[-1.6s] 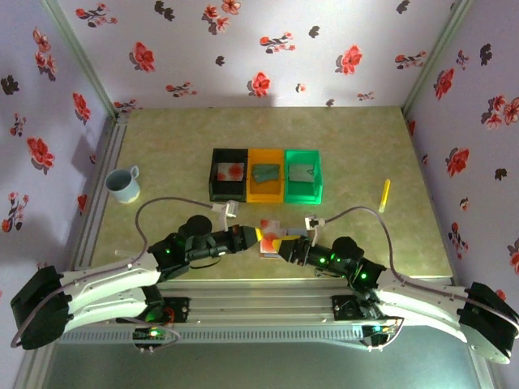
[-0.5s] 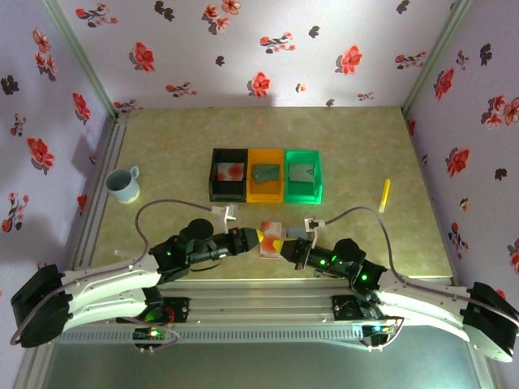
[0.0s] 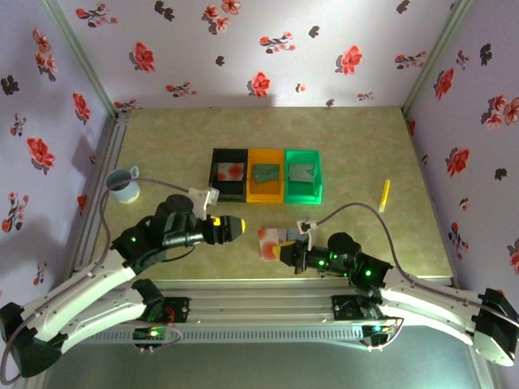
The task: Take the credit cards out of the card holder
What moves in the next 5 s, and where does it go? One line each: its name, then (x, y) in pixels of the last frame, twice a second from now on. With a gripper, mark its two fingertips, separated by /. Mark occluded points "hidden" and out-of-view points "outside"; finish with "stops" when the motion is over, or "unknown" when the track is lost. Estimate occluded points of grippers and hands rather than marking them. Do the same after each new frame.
white card with red circles: (268, 244) (263, 256) (259, 264) (258, 266) (257, 268) (256, 269) (256, 262) (256, 239) (263, 239) (269, 239) (267, 248)
robot's left gripper: (228, 223)/(244, 224) (229, 240)/(246, 248) (239, 250)/(251, 257) (246, 254)/(250, 257) (250, 257)/(250, 258) (252, 261)/(252, 261) (248, 249)/(248, 249) (246, 233)/(246, 233) (257, 234)/(257, 234) (258, 234)/(258, 234) (247, 230)/(253, 233)
robot's right gripper: (275, 248)/(275, 248) (269, 260)/(269, 260) (263, 265)/(263, 265) (262, 267)/(262, 267) (262, 269)/(262, 269) (264, 271)/(264, 271) (269, 257)/(273, 248) (279, 251)/(285, 245) (277, 243)/(281, 239) (278, 242)/(279, 241) (280, 245)/(280, 245)

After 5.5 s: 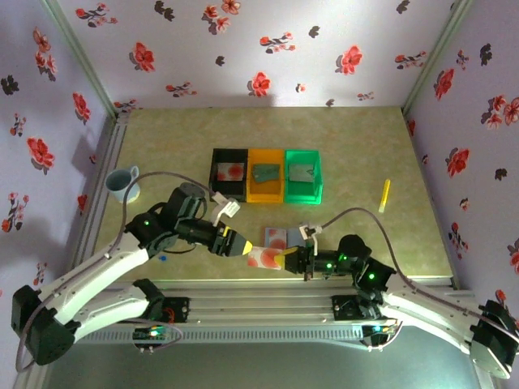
white card with red circles: (265, 258) (263, 261) (262, 262) (260, 261) (252, 246) (231, 205) (220, 175) (224, 168) (229, 171) stops
robot's left gripper: (243, 242)/(251, 247) (246, 250)/(251, 254) (250, 256)/(252, 258) (251, 258)/(251, 258) (243, 243)/(243, 243) (221, 196)/(221, 196) (210, 170)/(210, 170) (220, 167)/(220, 167) (225, 169)/(225, 169) (227, 170)/(227, 170) (230, 171)/(230, 171)
robot's right gripper: (276, 258)/(276, 258) (273, 261)/(273, 261) (273, 261)/(273, 261) (272, 261)/(272, 261) (278, 244)/(287, 236) (305, 218)/(333, 211) (334, 217)/(366, 211) (344, 218)/(377, 211) stops

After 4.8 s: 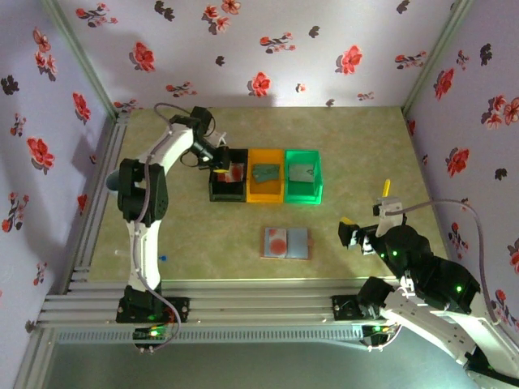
robot's left gripper: (229, 171)/(229, 171) (229, 172)/(230, 172) (227, 168)/(232, 167) (227, 158)/(233, 157) (223, 131)/(234, 130) (210, 152)/(238, 155) (208, 213)/(235, 215) (194, 224)/(224, 221) (181, 216)/(214, 209) (203, 227)/(235, 225) (222, 237)/(252, 238)
robot's right gripper: (344, 218)/(378, 212) (344, 218)/(378, 212) (345, 218)/(378, 212) (345, 218)/(378, 212) (346, 219)/(379, 212) (345, 219)/(378, 212) (323, 219)/(355, 210) (299, 224)/(328, 219) (292, 223)/(320, 220) (282, 228)/(306, 228) (278, 233)/(293, 235)

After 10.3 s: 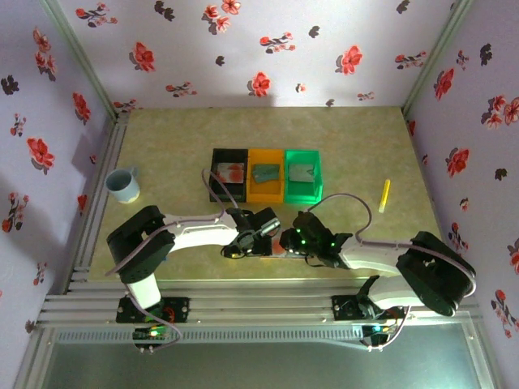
white card with red circles: (277, 242) (277, 242) (277, 242) (278, 241) (283, 241) (290, 240) (292, 238) (284, 239) (278, 239) (275, 239) (273, 238)
robot's left gripper: (236, 254)/(263, 253) (236, 254)/(263, 253) (236, 254)/(263, 253) (236, 254)/(263, 253) (236, 254)/(263, 253) (237, 254)/(263, 252) (233, 249)/(260, 245) (231, 236)/(257, 233) (247, 244)/(265, 242) (263, 242)/(275, 240) (271, 242)/(275, 242)
robot's right gripper: (283, 239)/(287, 240) (283, 240)/(285, 241) (281, 240)/(281, 240) (282, 239)/(282, 239) (290, 238)/(290, 238) (298, 237)/(298, 237) (301, 236)/(301, 236) (293, 238)/(293, 238) (286, 235)/(286, 235) stops

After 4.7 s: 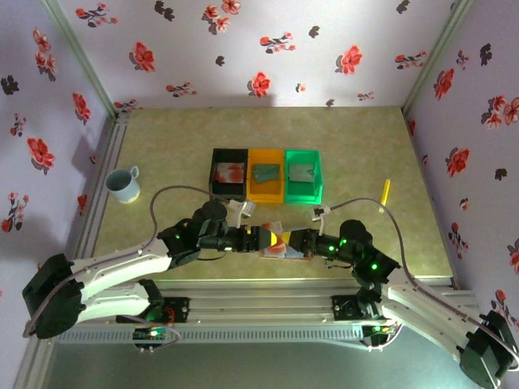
white card with red circles: (274, 238) (274, 238) (271, 235) (268, 229) (270, 224) (270, 222) (271, 223) (272, 226) (273, 225) (276, 224) (281, 222)
robot's left gripper: (267, 241)/(276, 240) (274, 242)/(274, 242) (273, 240)/(273, 240) (271, 232)/(271, 232) (272, 228)/(272, 228) (271, 226)/(271, 226) (274, 228)/(274, 228) (275, 230)/(275, 230) (276, 229)/(276, 229) (275, 229)/(276, 228) (264, 223)/(265, 221)

